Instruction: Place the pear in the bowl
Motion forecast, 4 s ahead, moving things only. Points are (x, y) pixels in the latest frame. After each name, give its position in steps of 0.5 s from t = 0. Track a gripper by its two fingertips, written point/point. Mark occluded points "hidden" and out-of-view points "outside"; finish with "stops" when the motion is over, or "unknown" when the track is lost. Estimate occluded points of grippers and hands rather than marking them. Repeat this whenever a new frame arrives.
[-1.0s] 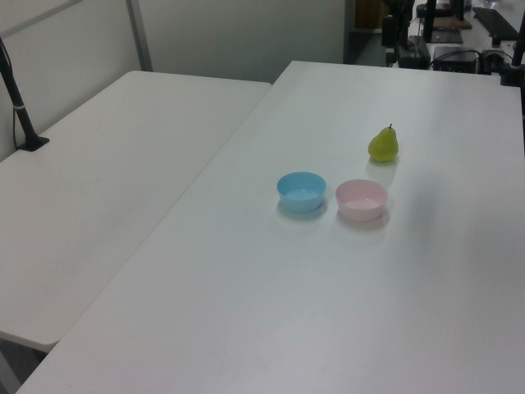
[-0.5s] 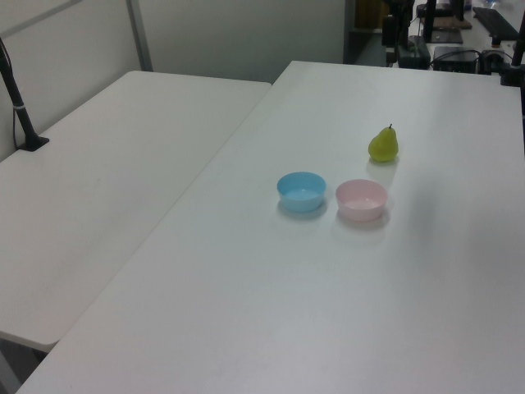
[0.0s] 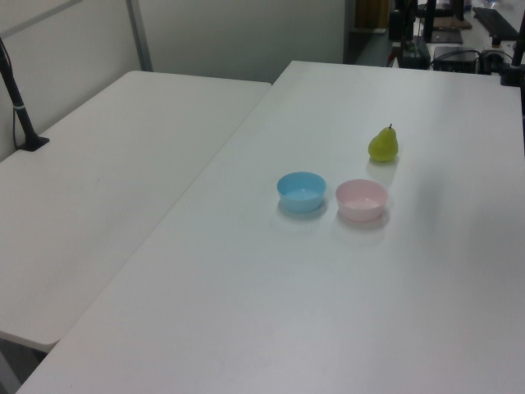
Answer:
green pear: (383, 146) (383, 146) (383, 146) (383, 146) (383, 145) (382, 131) (366, 159) (359, 187) (359, 197)
gripper: (408, 40)/(398, 56) (401, 71)/(392, 87) (398, 110)/(390, 128) (389, 135)/(382, 151) (387, 137)/(383, 149) (386, 122)/(383, 135) (369, 150)/(365, 165) (361, 178)/(358, 194) (363, 188)/(359, 205)

